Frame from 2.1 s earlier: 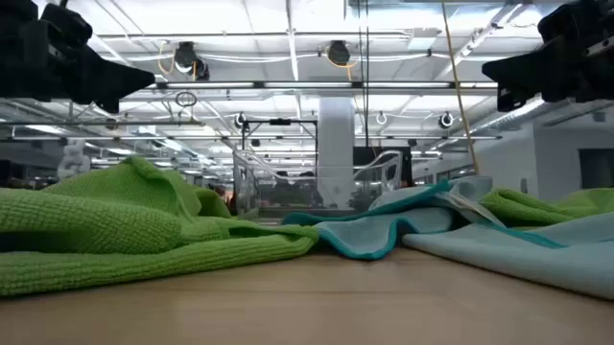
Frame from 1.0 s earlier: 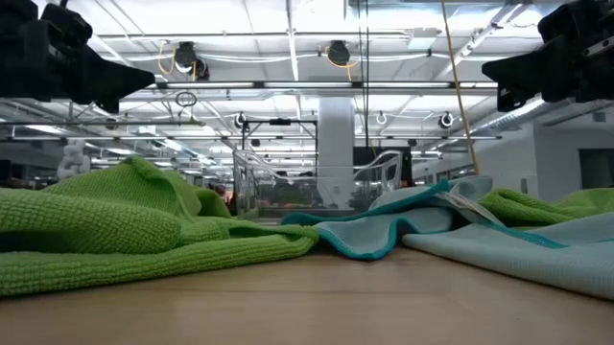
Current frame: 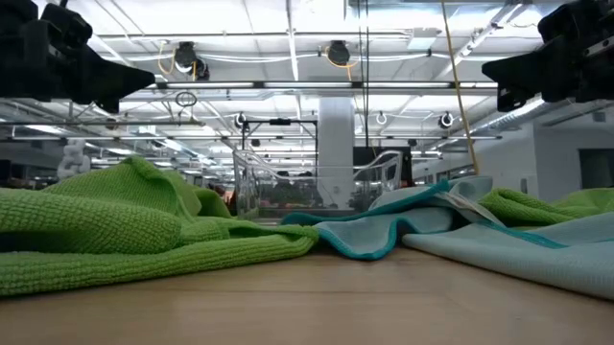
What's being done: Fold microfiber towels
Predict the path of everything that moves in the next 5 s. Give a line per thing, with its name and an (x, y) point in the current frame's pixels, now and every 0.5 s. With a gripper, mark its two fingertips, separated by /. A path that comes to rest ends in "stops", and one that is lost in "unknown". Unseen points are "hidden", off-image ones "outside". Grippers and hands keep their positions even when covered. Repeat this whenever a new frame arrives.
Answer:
light blue towel with teal trim: (403, 217) (403, 217) (403, 217) (403, 217) (403, 217) (403, 217) (403, 217) (403, 217) (401, 215) (394, 205) (384, 189)
robot's left gripper: (155, 81)/(153, 79) (155, 81)/(153, 79) (155, 81)/(153, 79) (155, 81)/(153, 79) (155, 81)/(153, 79) (155, 81)/(153, 79) (155, 81)/(153, 79) (155, 81)/(154, 79) (155, 87)/(153, 85) (155, 84)/(154, 82) (170, 59)/(168, 54)
robot's right gripper: (487, 89)/(487, 89) (487, 89)/(487, 89) (487, 89)/(487, 89) (484, 79)/(484, 79) (476, 52)/(476, 52) (447, 63)/(447, 63) (449, 124)/(439, 130) (451, 156)/(426, 164) (439, 205)/(417, 202) (418, 186)/(417, 186) (382, 60)/(381, 60)

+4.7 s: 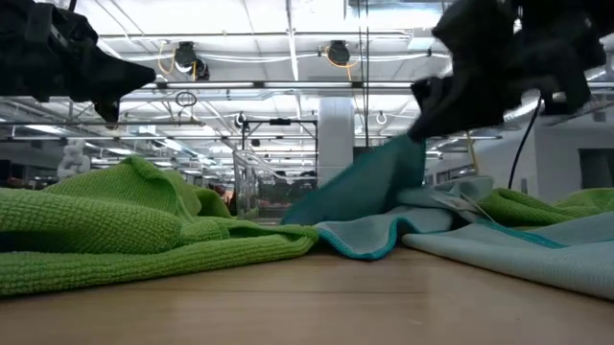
light blue towel with teal trim: (391, 201) (379, 181) (374, 172) (377, 169) (380, 169) (381, 170) (380, 166) (376, 163) (372, 159) (368, 155) (366, 156)
robot's left gripper: (157, 77)/(155, 74) (196, 50)/(192, 39) (308, 19)/outside (400, 10)/outside (418, 12)/outside (412, 26)/(423, 11) (400, 33)/(418, 18) (407, 25)/(408, 24) outside outside outside
robot's right gripper: (407, 135)/(406, 135) (371, 41)/(371, 41) (371, 33)/(371, 34) (393, 25)/(393, 25) (407, 26)/(407, 27) (408, 28)/(408, 29) (407, 18)/(406, 19) (408, 16)/(408, 17) (443, 76)/(435, 85) (450, 175)/(441, 168) (437, 211)/(432, 196)

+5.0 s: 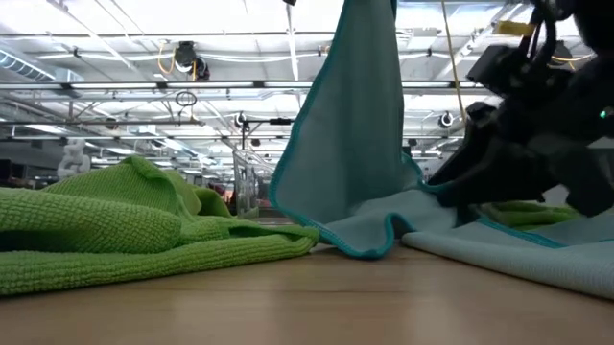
light blue towel with teal trim: (366, 156) (373, 159) (373, 160) (372, 161) (370, 161) (370, 161) (370, 160) (372, 152) (420, 115) (344, 63) (317, 34)
robot's right gripper: (437, 211)/(432, 196) (434, 199)/(433, 198) (445, 187)/(443, 185) (447, 191)/(443, 188) (445, 181)/(441, 178) (450, 169)/(444, 167) (458, 183)/(450, 179) (452, 159)/(452, 159) outside outside outside

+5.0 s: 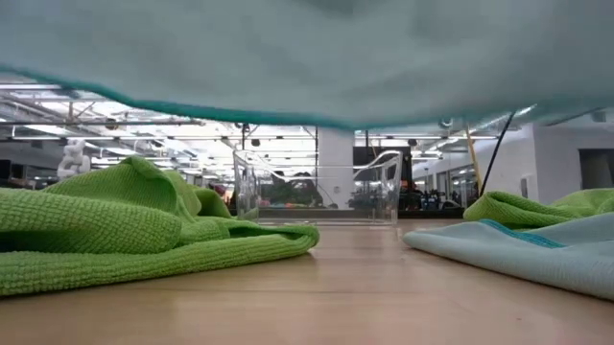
light blue towel with teal trim: (317, 34) (328, 151) (319, 176) (308, 176) (298, 175) (288, 174) (289, 184) (291, 195) (281, 184) (274, 177) (279, 181)
robot's left gripper: outside (207, 2)/(207, 2) (206, 75)/(206, 75) (213, 70)/(214, 70) (209, 46)/(209, 46) (197, 52)/(196, 52) (178, 89)/(177, 89) (176, 96)/(176, 95) (207, 77)/(207, 77) (201, 54)/(201, 54) (200, 70)/(200, 70)
robot's right gripper: outside outside (431, 61)/(431, 61) (409, 62)/(409, 62) (402, 80)/(402, 80) (427, 92)/(427, 92) (447, 123)/(447, 124) (464, 143)/(464, 143) (417, 108)/(417, 108) (418, 125)/(418, 126) (413, 116)/(413, 117)

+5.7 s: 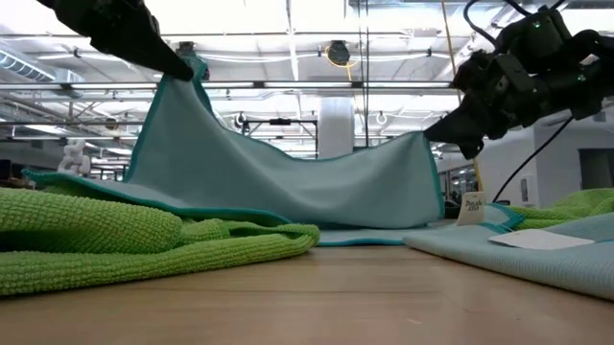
light blue towel with teal trim: (285, 186) (286, 188) (287, 192) (294, 204) (301, 211) (303, 213) (303, 213) (303, 213) (302, 213) (301, 210) (296, 203)
robot's left gripper: (193, 77)/(193, 77) (191, 78)/(190, 77) (187, 79)/(186, 77) (187, 102)/(186, 101) (189, 124)/(189, 123) (186, 162)/(194, 158) (192, 169)/(185, 172) (183, 184)/(173, 187) (174, 190)/(169, 191) (158, 181)/(157, 181) (150, 119)/(149, 118)
robot's right gripper: (426, 139)/(426, 139) (433, 145)/(433, 145) (446, 153)/(446, 153) (460, 150)/(460, 150) (463, 157)/(463, 157) (463, 157)/(463, 157) (463, 157)/(463, 157) (463, 156)/(463, 156) (463, 155)/(463, 156) (465, 154)/(465, 155) (477, 150)/(477, 150)

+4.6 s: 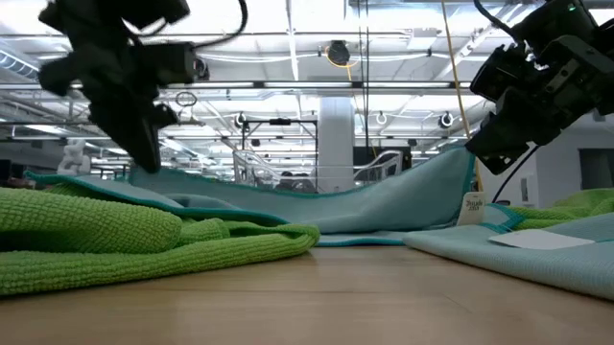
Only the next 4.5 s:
light blue towel with teal trim: (301, 209) (295, 202) (288, 195) (290, 204) (293, 214) (295, 220) stops
robot's left gripper: (155, 170)/(155, 170) (149, 114)/(148, 114) (138, 104)/(137, 103) (143, 98)/(138, 95) (148, 101)/(138, 93) (144, 154)/(142, 150) (123, 170)/(119, 162) (134, 81)/(125, 64) (147, 144)/(148, 138) (129, 181)/(131, 177)
robot's right gripper: (468, 153)/(467, 153) (480, 149)/(479, 150) (485, 152)/(485, 152) (493, 151)/(490, 154) (507, 144)/(494, 157) (515, 143)/(501, 156) (529, 152)/(514, 165) (545, 183)/(527, 195) (591, 152)/(562, 170) (612, 140)/(579, 159)

